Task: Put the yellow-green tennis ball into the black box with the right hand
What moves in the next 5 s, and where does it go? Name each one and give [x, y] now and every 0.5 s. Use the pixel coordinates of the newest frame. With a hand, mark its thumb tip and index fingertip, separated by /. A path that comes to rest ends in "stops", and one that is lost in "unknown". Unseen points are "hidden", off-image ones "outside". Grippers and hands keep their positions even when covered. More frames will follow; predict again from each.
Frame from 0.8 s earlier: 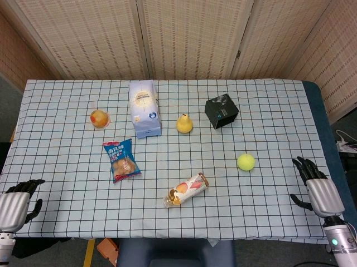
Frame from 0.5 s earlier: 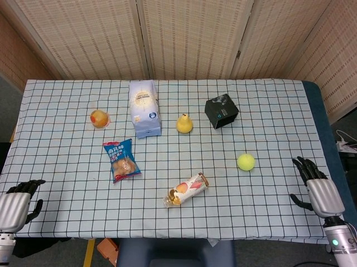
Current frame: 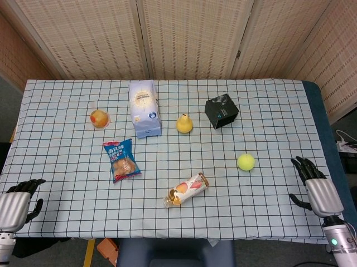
yellow-green tennis ball: [246, 162] [246, 162] [246, 162] [246, 162] [246, 162] [246, 160] [245, 157] [242, 147] [238, 140] [236, 135] [233, 131]
right robot hand: [289, 195]/[291, 160] [293, 185]/[283, 170] [287, 187]/[288, 192] [271, 186]/[272, 190] [258, 179]/[260, 183] [248, 174]/[251, 178] [242, 169]/[245, 173] [239, 160]/[241, 165] [237, 152]/[240, 156] [234, 145]/[237, 150] [231, 139]/[234, 143]

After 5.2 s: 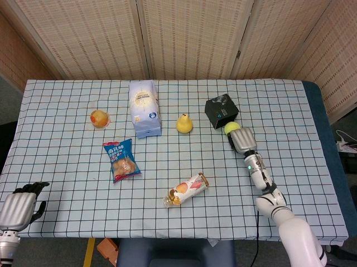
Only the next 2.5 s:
yellow-green tennis ball: [232, 129] [229, 124] [226, 117] [221, 115] stops
right robot hand: [230, 136]/[233, 141] [225, 139]/[226, 142] [223, 150]/[220, 123] [223, 150]/[220, 122] [233, 153]/[230, 137] [272, 174]/[274, 143]

